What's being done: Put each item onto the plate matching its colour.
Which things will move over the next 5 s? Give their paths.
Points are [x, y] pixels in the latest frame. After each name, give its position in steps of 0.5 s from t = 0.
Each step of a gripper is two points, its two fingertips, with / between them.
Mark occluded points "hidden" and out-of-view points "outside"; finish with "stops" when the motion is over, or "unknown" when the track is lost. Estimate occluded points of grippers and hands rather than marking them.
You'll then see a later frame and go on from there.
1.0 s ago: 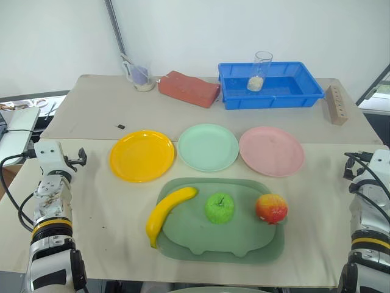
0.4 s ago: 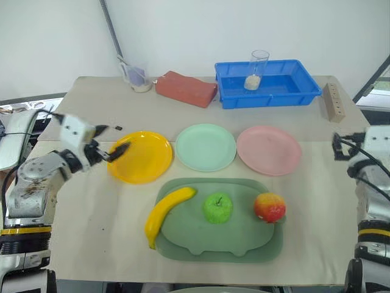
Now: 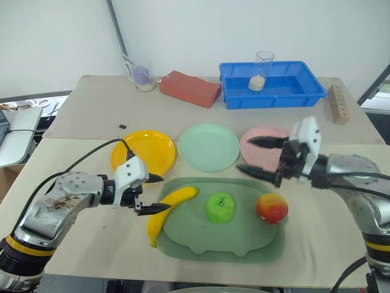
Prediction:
yellow banana: [165, 211] [166, 208] [163, 175] [145, 153] [143, 151] stops
green apple: [220, 208] [220, 208] [220, 208] [220, 208] [220, 208] [220, 208] [220, 208] [219, 138] [216, 137] stops
left gripper: [165, 179]/[171, 206] [173, 193]/[177, 213] [166, 166]/[173, 179] [142, 141]/[157, 154] [152, 126]/[160, 153] [188, 178]/[182, 217] [189, 179]/[183, 219] [171, 125]/[185, 147] [174, 132]/[187, 155] [186, 152]/[191, 181] [209, 177]/[200, 214]
right gripper: [247, 140]/[236, 167] [222, 168]/[218, 202] [220, 158]/[214, 192] [215, 136]/[204, 167] [229, 161]/[222, 189] [227, 190]/[225, 220] [223, 194]/[220, 215] [228, 129]/[216, 141] [227, 126]/[211, 140] [263, 157]/[254, 179] [276, 195]/[272, 222]

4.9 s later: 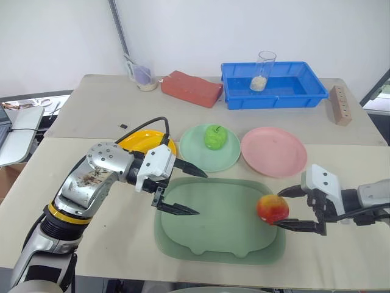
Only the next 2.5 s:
red-yellow pomegranate: [272, 209] [278, 208] [280, 143] [273, 142] [271, 142] [269, 142]
left gripper: [208, 177]/[200, 214] [211, 178]/[202, 214] [208, 127]/[216, 157] [207, 125]/[218, 151] [106, 135]/[136, 147] [27, 146]/[73, 148]
right gripper: [277, 195]/[272, 223] [275, 194]/[271, 219] [285, 132]/[268, 149] [284, 135]/[265, 145] [337, 141]/[310, 146] [378, 150]/[344, 150]

